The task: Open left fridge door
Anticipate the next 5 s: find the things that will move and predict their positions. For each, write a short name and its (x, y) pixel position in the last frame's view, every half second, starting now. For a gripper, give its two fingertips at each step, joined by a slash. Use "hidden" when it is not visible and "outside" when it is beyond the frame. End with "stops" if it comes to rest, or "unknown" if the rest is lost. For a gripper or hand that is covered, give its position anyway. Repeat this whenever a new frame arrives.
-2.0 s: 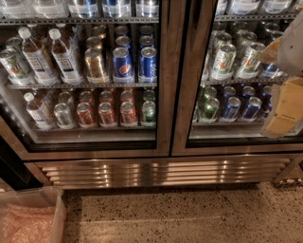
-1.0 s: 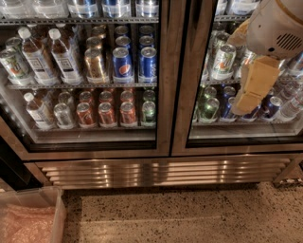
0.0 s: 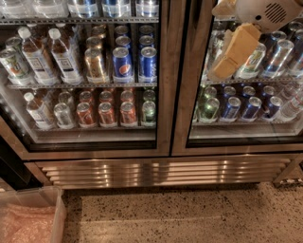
robot gripper with yellow fingers: (212, 77)/(214, 12) (206, 75)/(210, 13) (196, 73)/(200, 11) (183, 69)/(188, 7) (179, 63)/(186, 3) (181, 56)/(191, 0) (182, 54)/(193, 0) (181, 54)/(195, 0) (180, 54)/(196, 0) (171, 56)/(189, 0) (158, 61)/(177, 0)

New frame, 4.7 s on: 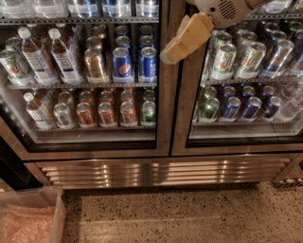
robot gripper with yellow fingers: (164, 58)/(182, 0) (158, 61)/(177, 0) (159, 61)/(178, 0) (160, 62)/(179, 0) (158, 63)/(180, 1) (157, 63)/(180, 3) (156, 60)/(179, 3) (156, 45)/(178, 6) (159, 37)/(177, 8) (162, 33)/(177, 9) (164, 31)/(178, 8)

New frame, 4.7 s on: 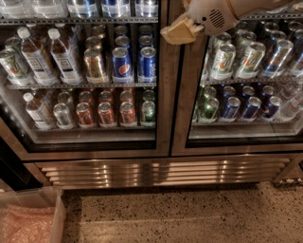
robot gripper with yellow fingers: (162, 32)/(177, 9) (164, 30)/(178, 8) (166, 28)/(178, 7) (167, 26)/(179, 6) (168, 26)/(179, 6) stops

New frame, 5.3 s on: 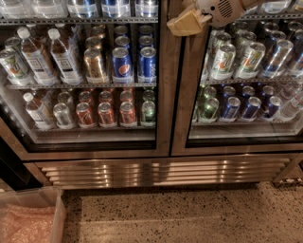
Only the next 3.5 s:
steel-framed glass fridge door: (88, 76) (88, 77) (88, 80) (88, 80) (88, 81) (87, 85) (84, 95) (26, 141)
robot gripper with yellow fingers: (169, 24)/(180, 5) (168, 26)/(179, 8) (165, 29)/(176, 15) (165, 30)/(176, 16) (172, 32)/(181, 15) (181, 38)/(188, 20) (188, 49)/(197, 35) (202, 50)/(208, 36)

